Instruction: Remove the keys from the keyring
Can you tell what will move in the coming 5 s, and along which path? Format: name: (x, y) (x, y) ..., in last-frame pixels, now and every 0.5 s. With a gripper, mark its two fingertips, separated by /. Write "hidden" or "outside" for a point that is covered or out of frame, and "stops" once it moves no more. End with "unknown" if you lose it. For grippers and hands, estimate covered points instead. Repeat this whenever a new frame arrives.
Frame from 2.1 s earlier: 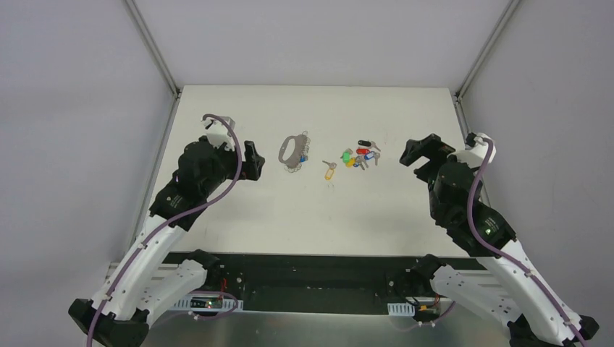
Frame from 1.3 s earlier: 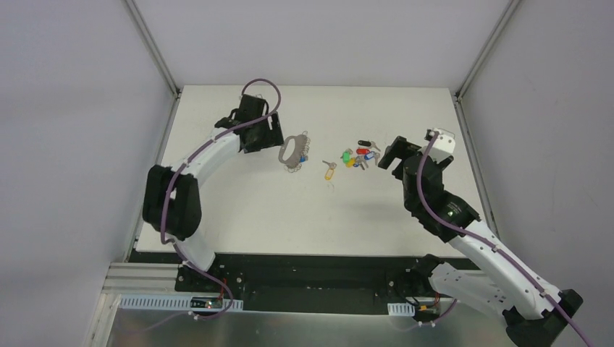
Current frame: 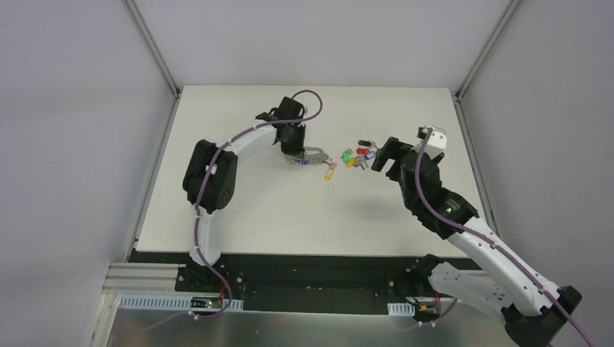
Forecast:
metal keyring holder with rings: (308, 155) (296, 157) (290, 183) (288, 186) (291, 183) (291, 167) (294, 156) (299, 152) (298, 152) (297, 163) (297, 174)
key with blue head: (300, 161) (294, 161) (284, 187) (282, 189) (285, 191) (288, 183) (294, 172) (300, 167) (298, 166) (295, 171) (292, 177)
robot's left gripper: (304, 155)/(304, 155) (293, 146)/(293, 146) (286, 165)/(286, 166) (286, 171)/(286, 171) (273, 166)/(289, 179) (273, 171)/(286, 187) (252, 152)/(274, 169) (288, 165)/(298, 187) (298, 155)/(305, 167) (300, 163)/(301, 164) (295, 172)/(295, 173)
robot's right gripper: (380, 150)/(409, 159) (344, 182)/(366, 169) (312, 208)/(319, 184) (288, 197)/(292, 184) (297, 184)/(298, 183) (306, 180)/(306, 178) (309, 161)/(310, 160) (313, 160)/(314, 159) (311, 160)/(312, 159) (314, 157)/(315, 156) (317, 178)/(332, 164)

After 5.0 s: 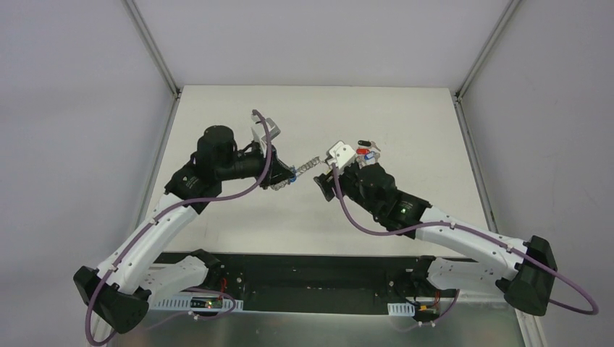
metal keyring holder with rings: (296, 173) (301, 190) (305, 190) (294, 180) (286, 177) (290, 180) (295, 186) (295, 188) (297, 185) (294, 189) (292, 193)
key with blue head: (292, 176) (299, 193) (303, 189) (299, 185) hidden hidden hidden hidden hidden hidden hidden
robot's left gripper: (295, 171)/(295, 172) (304, 185)/(304, 185) (308, 180)/(308, 180) (292, 179)/(292, 179) (288, 169)/(288, 170) (286, 168)/(287, 169) (294, 169)/(294, 171) (297, 174)/(297, 175) (295, 172)/(296, 173) (297, 173)/(297, 175) (297, 178)/(298, 179)
robot's right gripper: (315, 176)/(331, 162) (322, 193)/(327, 186) (321, 200)/(325, 192) (322, 187)/(327, 179) (312, 185)/(316, 176) (310, 184)/(313, 176) (300, 184)/(301, 179) (297, 179)/(299, 174) (303, 177)/(303, 176) (305, 187)/(306, 182) (303, 189)/(305, 182)

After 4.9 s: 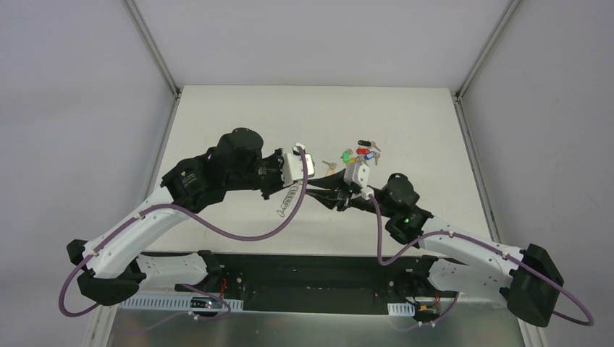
metal keyring holder with rings: (292, 193) (292, 193) (297, 195) (297, 200) (297, 200) (299, 197) (299, 200) (297, 202) (297, 205) (300, 207) (302, 209)
robot's left gripper: (297, 178)/(297, 179) (297, 179)/(298, 180) (294, 178)/(295, 179) (295, 179)/(295, 181) (296, 182)/(297, 183) (298, 182)/(298, 183) (301, 187)/(301, 188) (301, 188)/(301, 189) stops
robot's right gripper: (304, 189)/(306, 182) (297, 185)/(297, 183) (302, 185)/(302, 185) (299, 190)/(299, 190) (299, 193)/(299, 193) (304, 186)/(305, 182) (302, 194)/(305, 184) (302, 197)/(304, 189) (300, 195)/(300, 193) (305, 195)/(305, 195) (305, 200)/(305, 199)

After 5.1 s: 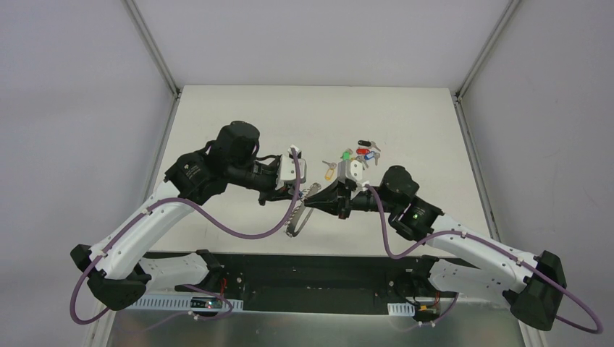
metal keyring holder with rings: (303, 210) (301, 208) (299, 206) (298, 202) (302, 195) (306, 193) (311, 191) (312, 184) (302, 197) stops
key with blue head: (299, 194) (299, 192) (299, 190) (300, 186) (306, 181) (311, 179) (314, 181) (308, 192) (301, 191) (297, 195) (296, 195)
robot's left gripper: (301, 194)/(301, 195) (303, 195)/(303, 196) (301, 190)/(301, 191) (303, 186)/(303, 187) (309, 181)/(310, 182) (313, 179)/(313, 180) (318, 181)/(318, 181) (315, 184)/(315, 185) (304, 186)/(304, 187) (301, 190)/(301, 191) (301, 192)/(301, 193)
robot's right gripper: (305, 201)/(305, 201) (304, 204)/(304, 203) (300, 200)/(300, 200) (302, 196)/(302, 196) (305, 190)/(305, 190) (308, 187)/(308, 187) (313, 183)/(313, 183) (321, 175)/(321, 174) (329, 180)/(333, 173) (314, 187)/(316, 181) (306, 194)/(307, 189)

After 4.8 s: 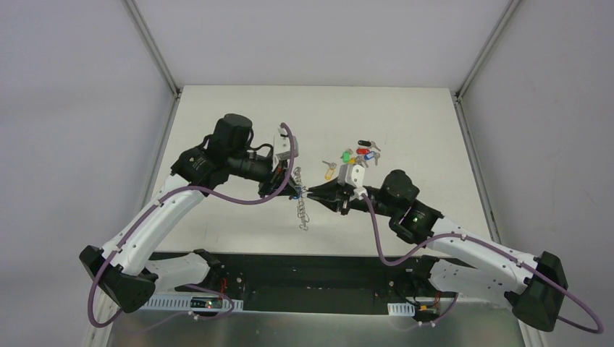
metal keyring holder with rings: (300, 197) (301, 202) (301, 202) (301, 203) (298, 208) (300, 203) (298, 207) (298, 208) (296, 209) stops
robot's right gripper: (307, 194)/(308, 189) (305, 194)/(306, 189) (305, 191)/(306, 186) (311, 181)/(314, 173) (304, 196)/(306, 187) (304, 200)/(305, 190) (300, 196)/(300, 196) (305, 195)/(305, 194) (301, 199)/(301, 199) (299, 200)/(299, 199) (296, 202)/(296, 202)

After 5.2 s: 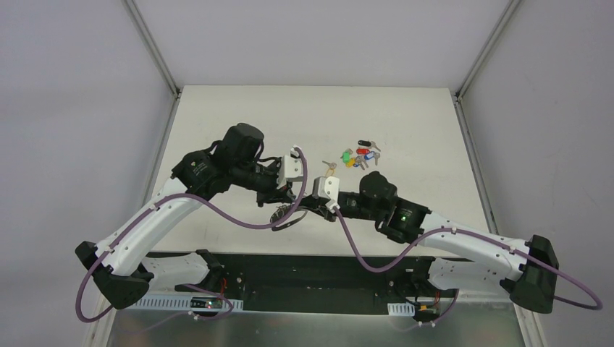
metal keyring holder with rings: (293, 212) (291, 212) (289, 213) (288, 213) (294, 213) (293, 211) (301, 208) (299, 204) (295, 195) (297, 189) (294, 189)
robot's left gripper: (296, 198)/(296, 199) (293, 199)/(293, 200) (292, 199)/(292, 200) (293, 200)/(292, 201) (296, 202)/(295, 203) (299, 195)/(299, 196) (300, 196)/(300, 198) (301, 191)/(301, 193) (297, 182)/(298, 183) (292, 173)/(293, 174) (294, 174)/(294, 176)
robot's right gripper: (296, 203)/(296, 202) (295, 200)/(295, 200) (295, 199)/(295, 199) (298, 201)/(298, 200) (304, 201)/(304, 201) (301, 208)/(303, 199) (305, 204)/(307, 195) (304, 203)/(308, 190) (311, 192)/(316, 184) (313, 180)/(319, 173) (302, 189)/(306, 177)

